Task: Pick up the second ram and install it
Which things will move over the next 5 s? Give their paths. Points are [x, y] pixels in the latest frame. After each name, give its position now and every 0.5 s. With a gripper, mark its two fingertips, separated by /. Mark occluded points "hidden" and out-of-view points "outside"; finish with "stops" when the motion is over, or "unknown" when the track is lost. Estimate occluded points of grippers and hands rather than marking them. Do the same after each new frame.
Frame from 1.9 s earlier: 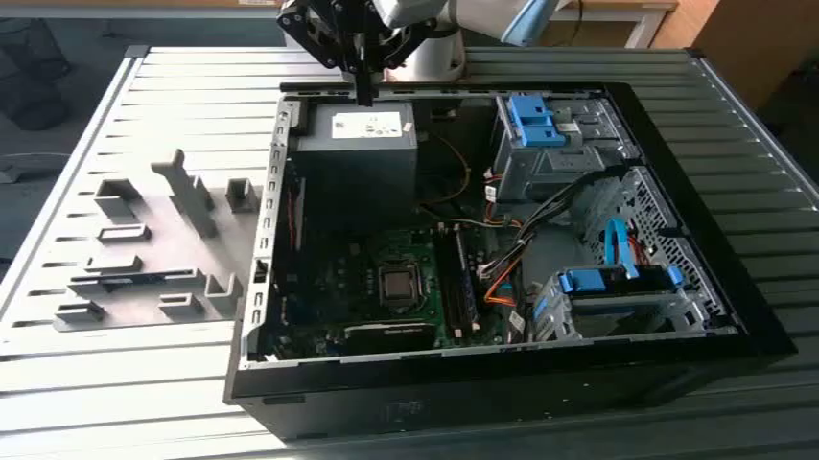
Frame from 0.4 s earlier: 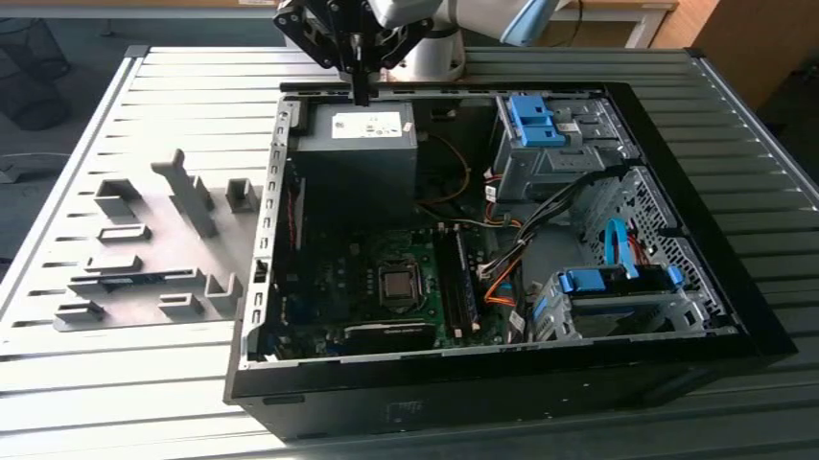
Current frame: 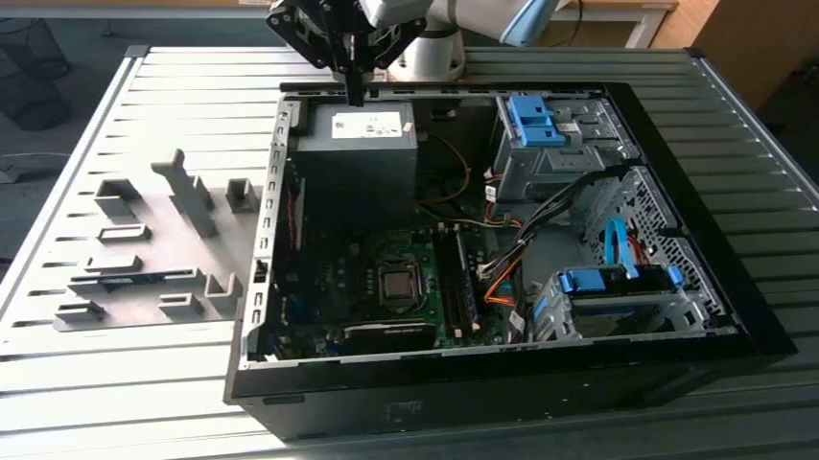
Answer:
gripper: [357, 114]/[356, 114] [349, 114]/[349, 114] [341, 114]/[340, 114] [334, 115]/[333, 115] [327, 115]/[327, 115] [320, 116]/[319, 116] [312, 116]/[312, 116] [306, 116]/[306, 116] [300, 117]/[299, 117] [292, 117]/[291, 117] [284, 118]/[284, 118]

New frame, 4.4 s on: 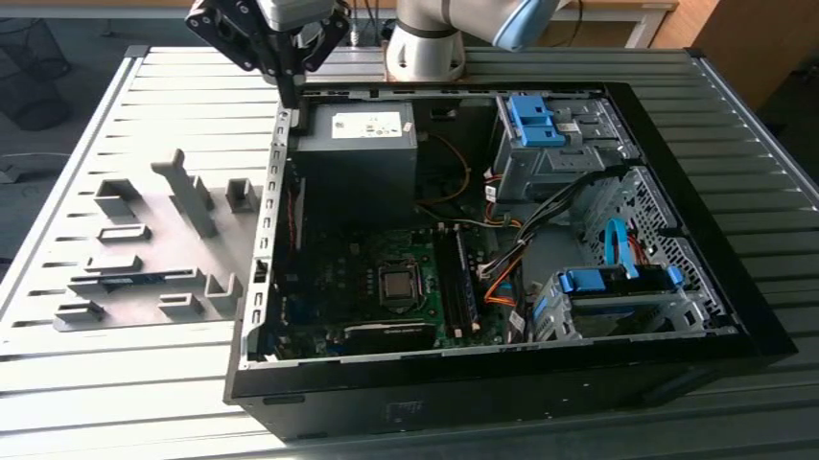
gripper: [294, 117]/[293, 117] [286, 118]/[285, 118] [278, 118]/[277, 118] [270, 118]/[269, 118] [263, 119]/[262, 119] [255, 119]/[254, 119] [252, 119]/[251, 119] [248, 119]/[248, 119] [233, 120]/[233, 120] [222, 123]/[222, 123] [215, 128]/[214, 128]

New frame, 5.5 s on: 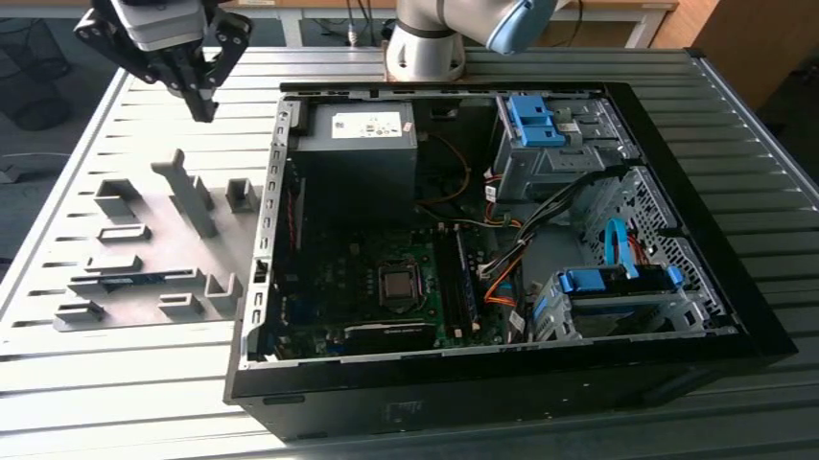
gripper: [207, 131]/[207, 131] [190, 135]/[189, 135] [168, 137]/[167, 137] [146, 139]/[145, 139] [127, 141]/[127, 141] [115, 149]/[114, 149] [100, 156]/[99, 156] [89, 161]/[88, 161] [77, 163]/[76, 163] [63, 164]/[62, 164] [57, 165]/[56, 165]

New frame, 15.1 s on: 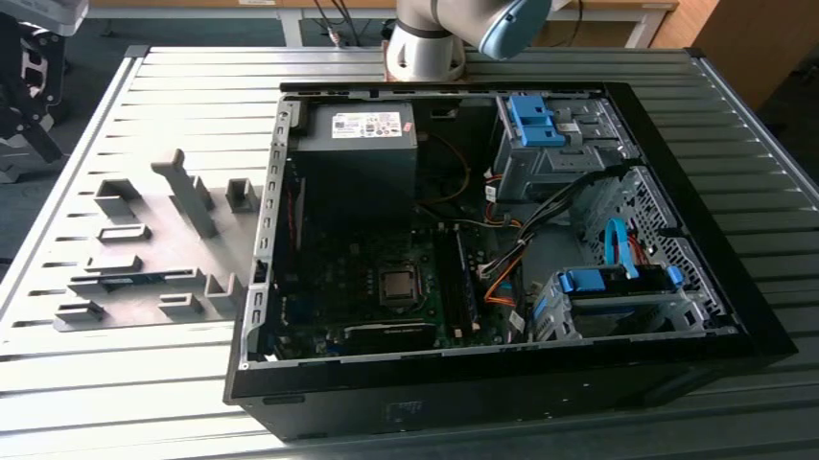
gripper: [50, 175]/[50, 175] [50, 175]/[50, 176] [50, 176]/[49, 177] [50, 177]/[49, 177] [49, 177]/[49, 178] [48, 180]/[48, 180] [46, 187]/[46, 187] [51, 185]/[43, 196] [56, 177]/[38, 205] [59, 184]/[42, 212] [62, 189]/[48, 217]

